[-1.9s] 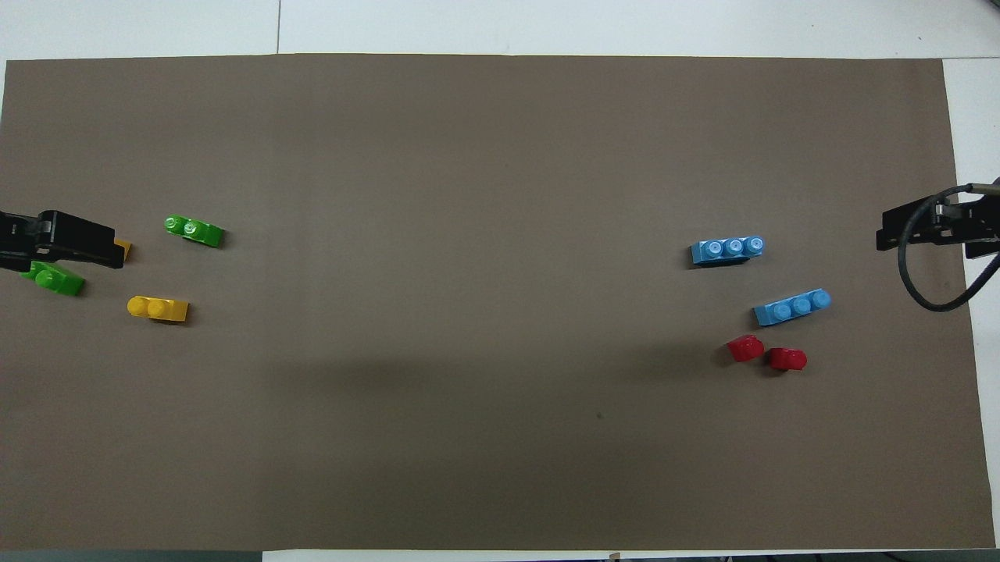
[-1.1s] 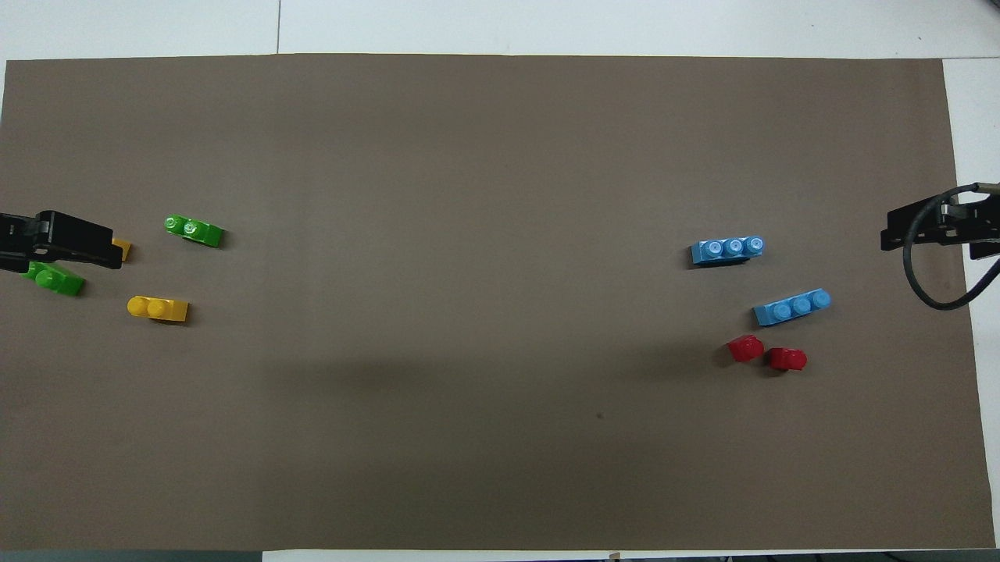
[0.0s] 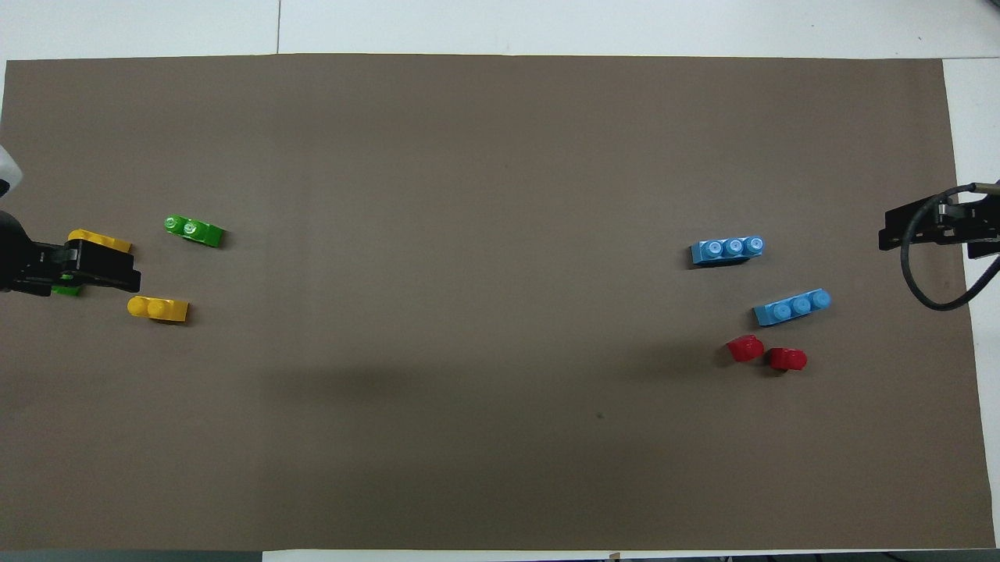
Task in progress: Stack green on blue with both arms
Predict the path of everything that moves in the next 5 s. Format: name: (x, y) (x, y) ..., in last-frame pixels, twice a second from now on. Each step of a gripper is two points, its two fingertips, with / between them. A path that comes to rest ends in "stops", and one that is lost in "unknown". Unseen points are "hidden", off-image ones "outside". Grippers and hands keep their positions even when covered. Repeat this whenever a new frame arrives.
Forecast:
robot's left gripper: (130, 280)/(45, 285) (157, 274)/(80, 285) (174, 259)/(107, 283) (187, 231)/(135, 268) (181, 196)/(154, 248) (185, 186)/(164, 239) (181, 185)/(166, 238) (184, 196)/(169, 247) (185, 202)/(172, 248) (185, 216)/(179, 234) (189, 214)/(183, 233)
robot's right gripper: (971, 248)/(886, 240) (974, 242)/(890, 233) (925, 233)/(858, 200) (822, 217)/(791, 160) (787, 225)/(768, 167) (775, 245)/(759, 188) (770, 259)/(754, 204) (759, 267)/(745, 213) (757, 271)/(745, 218) (752, 270)/(742, 222) (740, 255)/(737, 236)

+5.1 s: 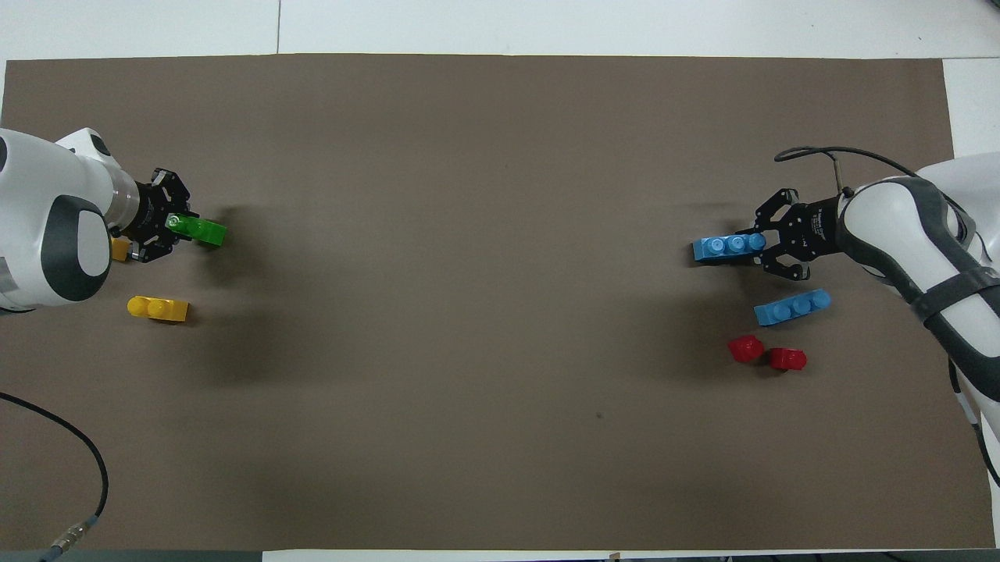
green toy brick: (195, 229) (213, 230) (255, 238) (313, 250) (374, 262) (431, 277) (451, 281) (464, 279) stops
long blue toy brick: (730, 247) (704, 223) (594, 213) (519, 238) (489, 265) (480, 273) stops
robot's left gripper: (189, 214)/(183, 233) (198, 216)/(191, 236) (236, 222)/(230, 244) (306, 235)/(303, 258) (360, 251)/(359, 274) (419, 266)/(420, 289) (438, 269)/(439, 291) (452, 267)/(451, 288) (450, 259)/(450, 280) stops
robot's right gripper: (741, 254)/(739, 235) (741, 228)/(738, 207) (613, 221)/(612, 198) (519, 254)/(520, 232) (504, 277)/(505, 257) (492, 284)/(495, 264) stops

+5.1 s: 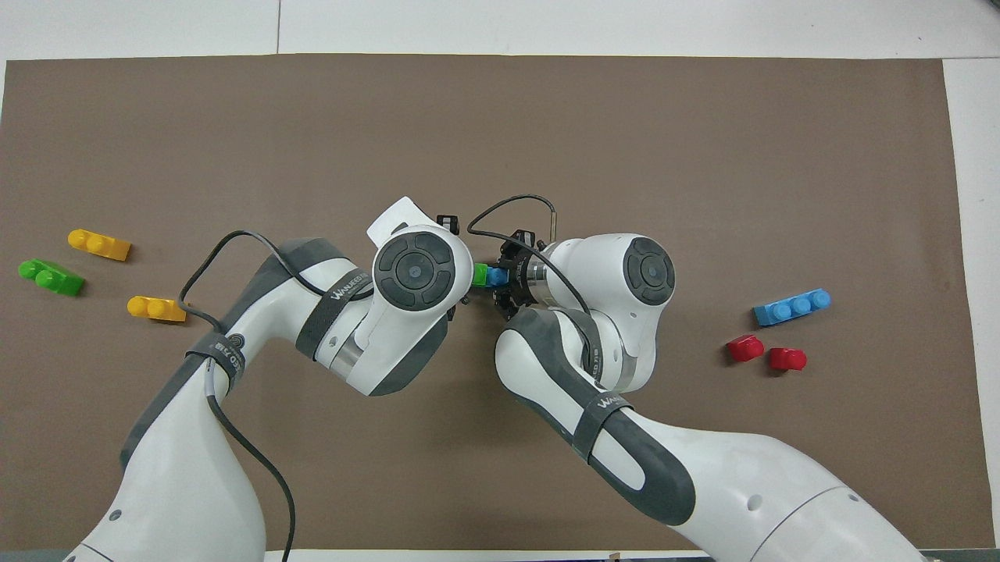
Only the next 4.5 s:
robot's left gripper: (451, 247)/(449, 282) (429, 219)/(426, 276) (357, 201)/(347, 260) (273, 185)/(249, 243) (214, 190)/(167, 237) (164, 208)/(93, 233) (126, 248)/(42, 257) (96, 279)/(5, 292) (98, 297)/(5, 313) (103, 277)/(12, 293)
robot's right gripper: (491, 287)/(493, 267) (492, 290)/(495, 266) (499, 295)/(503, 256) (575, 264)/(569, 215) (712, 256)/(675, 206) (851, 249)/(791, 216) (926, 267)/(850, 252) (964, 269)/(883, 254) (976, 264)/(892, 250) (982, 247)/(897, 245)

